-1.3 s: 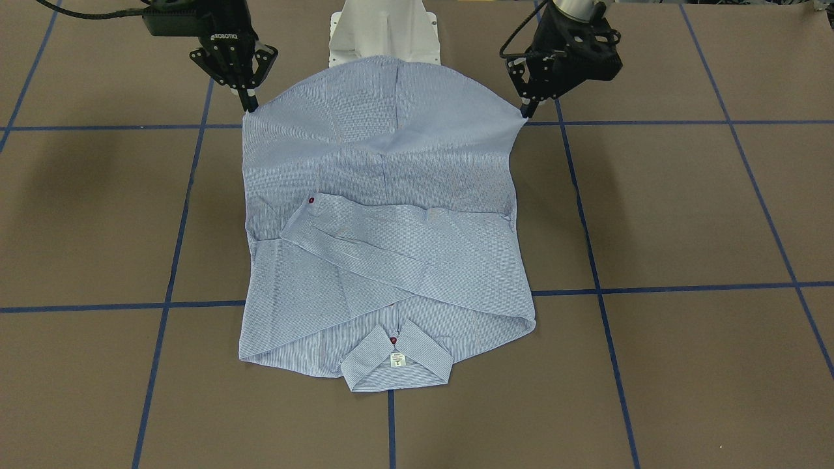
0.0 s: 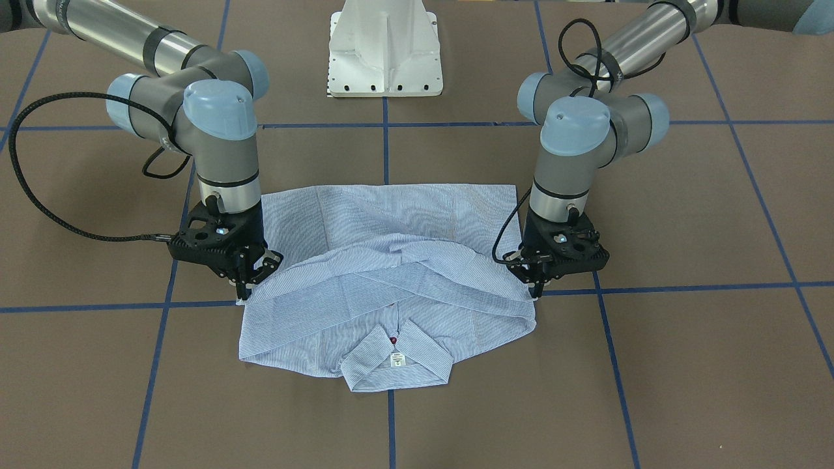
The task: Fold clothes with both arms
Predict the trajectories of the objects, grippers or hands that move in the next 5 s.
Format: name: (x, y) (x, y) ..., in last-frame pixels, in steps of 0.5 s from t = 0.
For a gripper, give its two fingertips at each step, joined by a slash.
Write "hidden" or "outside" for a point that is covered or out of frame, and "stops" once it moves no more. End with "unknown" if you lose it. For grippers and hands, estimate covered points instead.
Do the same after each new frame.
robot's left gripper: (534, 293)/(533, 293) (535, 304)/(534, 304) (542, 301)/(522, 300) (534, 234)/(490, 225) (499, 198)/(458, 192) (510, 198)/(471, 194) (523, 198)/(484, 196) (526, 197)/(488, 196) (523, 196)/(488, 194) (517, 197)/(488, 195) (500, 196)/(500, 196)
robot's right gripper: (246, 295)/(246, 295) (240, 312)/(240, 312) (235, 317)/(213, 315) (203, 307)/(145, 311) (184, 306)/(125, 313) stops

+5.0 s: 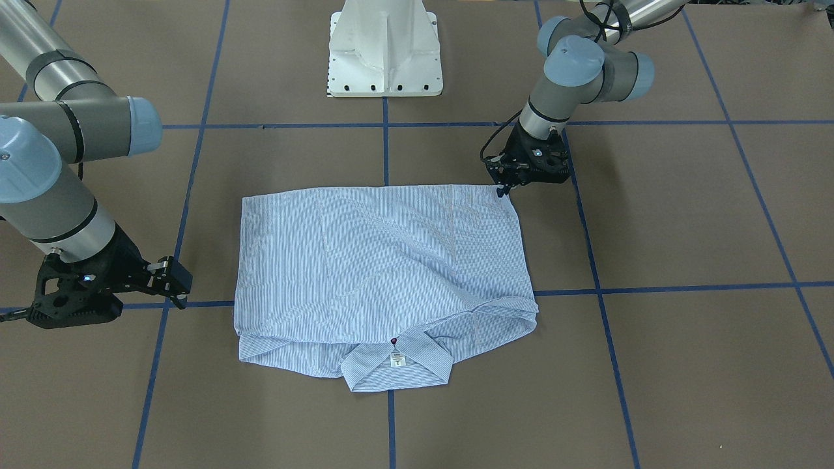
light blue striped shirt: (384, 280) (411, 293) (439, 307) (466, 320) (478, 326) (486, 330) stops
robot's left gripper: (500, 196)/(500, 196) (518, 204)/(518, 204) (576, 261)/(575, 261) (624, 366)/(624, 366) (641, 396)/(628, 396) (661, 360)/(609, 355) (658, 354)/(604, 349) (658, 351)/(605, 347) stops
robot's right gripper: (183, 304)/(124, 311) (184, 303)/(125, 310) (185, 303)/(126, 310) (186, 302)/(128, 309) (229, 293)/(174, 295) (340, 255)/(295, 245) (376, 225)/(337, 211) (364, 232)/(338, 226) (357, 239)/(336, 235) (355, 245)/(341, 242) (358, 244)/(348, 242)

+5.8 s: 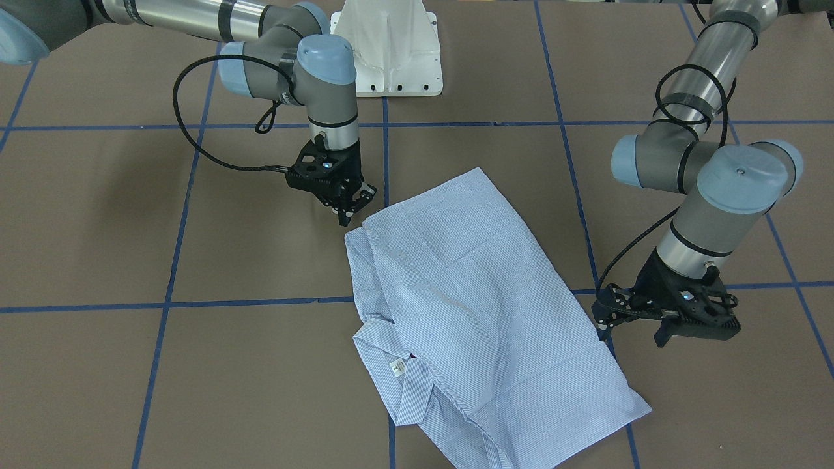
light blue striped shirt: (486, 330) (486, 330) (486, 330) (486, 330) (486, 330) (486, 330) (483, 327) (472, 318) (461, 306) (450, 294) (445, 289)
robot's left gripper: (653, 343)/(600, 337) (648, 341)/(596, 335) (643, 339)/(591, 333) (642, 339)/(590, 333) (643, 339)/(590, 333) (643, 339)/(590, 333) (642, 339)/(590, 333) (636, 336)/(584, 330) (602, 309)/(553, 302) (540, 207)/(499, 196) (515, 158)/(479, 153)
robot's right gripper: (344, 223)/(344, 223) (325, 196)/(325, 196) (359, 229)/(335, 224) (365, 244)/(334, 238) (361, 243)/(341, 239) (359, 240)/(343, 237) (352, 238)/(352, 238) (347, 214)/(347, 214) (352, 170)/(351, 170) (350, 160)/(350, 160) (350, 160)/(350, 160)

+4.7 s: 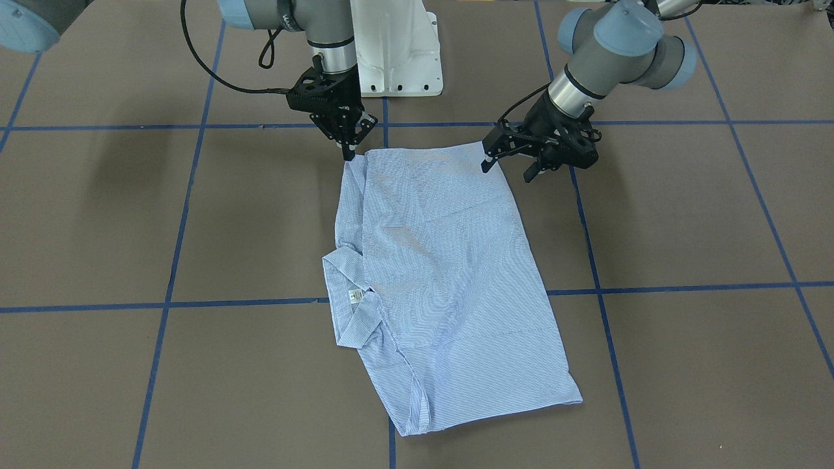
light blue striped shirt: (446, 289) (445, 289) (445, 289) (444, 289) (444, 289) (444, 289) (444, 289) (444, 289) (444, 289) (427, 254) (404, 207)
robot's left gripper: (524, 182)/(485, 172) (514, 153)/(479, 152) (501, 148)/(475, 148) (491, 145)/(473, 146) (490, 143)/(473, 144) (487, 143)/(473, 144) (484, 143)/(472, 143) (483, 145)/(473, 145) (479, 145)/(479, 145) (468, 124)/(468, 124) (459, 72)/(459, 72)
robot's right gripper: (350, 160)/(350, 160) (350, 160)/(350, 160) (350, 158)/(350, 158) (349, 158)/(349, 158) (348, 158)/(348, 158) (348, 158)/(348, 158) (348, 158)/(348, 158) (348, 157)/(348, 157) (348, 157)/(347, 157) (336, 142)/(336, 142) (322, 79)/(322, 79)

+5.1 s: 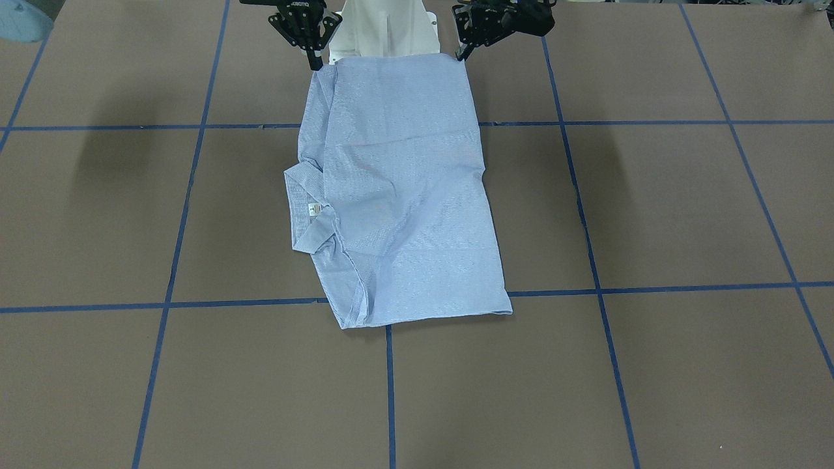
light blue striped shirt: (399, 195) (400, 206) (401, 216) (403, 235) (405, 258) (410, 265) (416, 272) stops
robot's left gripper: (459, 60)/(459, 60) (455, 63)/(455, 63) (461, 126)/(461, 126) (487, 205)/(486, 205) (492, 279)/(492, 280) (513, 312)/(513, 312) (530, 312)/(504, 310) (588, 260)/(534, 248) (733, 233)/(670, 215) outside/(824, 185) outside
robot's right gripper: (318, 70)/(317, 70) (315, 88)/(315, 88) (328, 143)/(328, 143) (345, 228)/(344, 228) (344, 297)/(344, 297) (335, 309)/(334, 308) (341, 311)/(309, 306) (282, 299)/(223, 299) (126, 263)/(60, 276) (4, 202)/outside outside

